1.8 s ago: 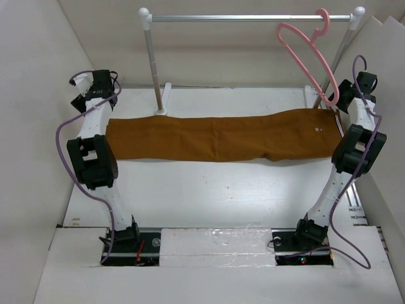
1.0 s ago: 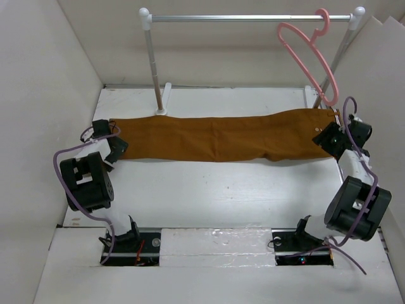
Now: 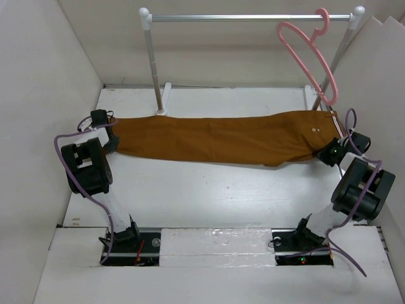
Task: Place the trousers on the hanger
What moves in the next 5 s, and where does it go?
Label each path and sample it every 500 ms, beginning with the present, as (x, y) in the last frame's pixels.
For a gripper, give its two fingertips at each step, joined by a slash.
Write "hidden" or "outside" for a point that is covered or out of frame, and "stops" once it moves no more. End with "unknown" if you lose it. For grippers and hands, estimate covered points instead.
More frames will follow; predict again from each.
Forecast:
brown trousers: (228, 139) (225, 161) (221, 165) (218, 165) (215, 164) (207, 163) (209, 164) (227, 163) (204, 171) (175, 191) (172, 193)
robot's left gripper: (112, 151)/(113, 149) (96, 172)/(99, 168) (136, 138)/(149, 127) (170, 167)/(185, 162) (153, 175)/(167, 167) (190, 174)/(193, 174) (200, 187)/(202, 187) (250, 194)/(253, 194) (128, 119)/(139, 111) (69, 87)/(81, 72) (135, 154)/(150, 145)
robot's right gripper: (316, 154)/(316, 154) (317, 176)/(318, 176) (313, 168)/(324, 178) (325, 176)/(334, 190) (333, 171)/(333, 172) (300, 147)/(301, 147) (299, 115)/(301, 115) (301, 81)/(302, 81) (211, 92)/(212, 92) (132, 190)/(138, 180) (228, 151)/(239, 147)

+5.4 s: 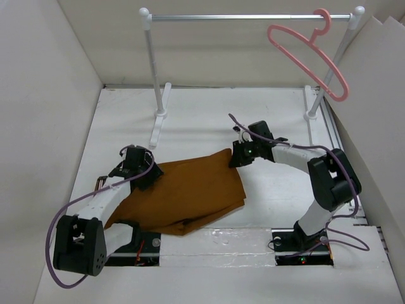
brown trousers: (172, 193) (193, 184) (194, 183) (196, 177) stops
robot's left gripper: (151, 182)/(162, 173) (150, 156)/(158, 147) (169, 152)/(170, 151) (166, 184)/(167, 183) (158, 150)/(159, 149) (227, 156)/(230, 157) (225, 166)/(234, 168) (204, 141)/(215, 141) (204, 140)/(214, 140) (205, 142)/(216, 141) (206, 139)/(222, 138)
robot's right gripper: (230, 165)/(230, 165) (252, 154)/(252, 154) (256, 146)/(260, 146) (253, 183)/(253, 183) (249, 183)/(249, 182) (309, 57)/(322, 52) (329, 77)/(345, 75) (321, 77)/(336, 74) (321, 73)/(334, 70) (312, 77)/(317, 76) (314, 68)/(314, 67)

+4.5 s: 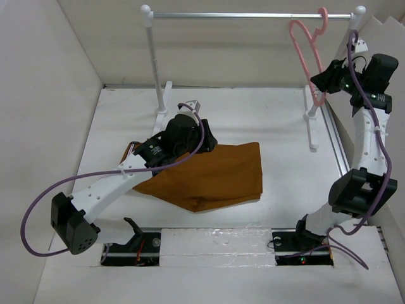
pink hanger: (310, 56) (309, 50) (292, 90) (269, 136) (263, 143) (261, 147) (260, 151) (262, 150) (262, 150) (262, 149) (260, 147)
robot's left gripper: (205, 142)/(216, 141) (206, 139)/(222, 138) (229, 120)/(242, 121) (250, 143)/(263, 140) (254, 150)/(266, 147) (254, 148)/(266, 145) (258, 149)/(263, 147) (256, 163)/(257, 162) (246, 154)/(254, 151) (243, 155)/(252, 152) (244, 161)/(252, 159)
robot's right gripper: (312, 77)/(317, 76) (314, 68)/(314, 67) (300, 111)/(300, 111) (274, 153)/(274, 153) (269, 158)/(269, 158) (267, 162)/(267, 162) (261, 172)/(269, 168) (265, 173)/(275, 169) (256, 172)/(264, 170) (251, 177)/(256, 175) (257, 175)/(257, 175)

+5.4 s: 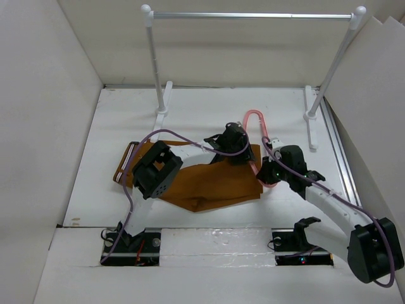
brown trousers: (195, 174) (195, 174) (195, 174) (195, 174) (195, 174) (211, 173) (224, 171) (218, 171) (217, 170) (217, 170) (214, 173)
pink hanger: (257, 149) (260, 155) (261, 161) (263, 170) (257, 168) (242, 168) (223, 166) (214, 167) (206, 169) (199, 165) (205, 164)
white clothes rack with metal rail: (253, 76) (253, 76) (253, 76) (253, 76) (253, 76) (262, 76) (269, 76) stops
robot's left gripper: (247, 162)/(256, 160) (252, 161)/(255, 160) (254, 163)/(256, 163) (257, 174)/(259, 173) (250, 173)/(252, 172) (241, 172)/(243, 171) (220, 173)/(222, 172) (210, 173)/(212, 172) (202, 176)/(205, 175) (193, 170)/(196, 170) (202, 168)/(205, 168)
robot's right gripper: (257, 175)/(258, 175) (259, 183)/(260, 182) (258, 187)/(270, 184) (262, 170)/(266, 170) (256, 173)/(258, 173) (274, 159)/(274, 159) (289, 157)/(289, 157) (279, 160)/(279, 160) (277, 146)/(277, 146) (278, 151)/(278, 151) (271, 157)/(280, 160)

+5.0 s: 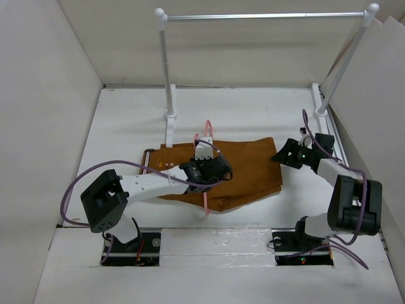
brown trousers: (214, 173) (210, 173) (208, 171) (203, 166) (192, 161) (186, 151) (231, 124) (295, 109) (300, 97) (299, 98) (298, 94)
pink hanger: (205, 165) (206, 162) (203, 159) (197, 149) (195, 140) (190, 125) (240, 92) (303, 62) (313, 49) stops
robot's left gripper: (202, 168)/(205, 168) (205, 164)/(208, 164) (203, 160)/(206, 160) (195, 152)/(197, 152) (189, 120)/(208, 117) (161, 90)/(183, 83) (149, 83)/(170, 76) (185, 116)/(206, 115) (187, 128)/(207, 127) (189, 132)/(209, 130) (192, 137)/(213, 135)
robot's right gripper: (271, 158)/(279, 161) (222, 188)/(229, 180) (192, 186)/(201, 181) (187, 181)/(188, 180) (184, 168)/(186, 168) (178, 150)/(179, 150) (215, 112)/(216, 113) (280, 77)/(281, 79) (288, 60)/(288, 62) (292, 65)/(292, 70) (310, 64)/(317, 73)

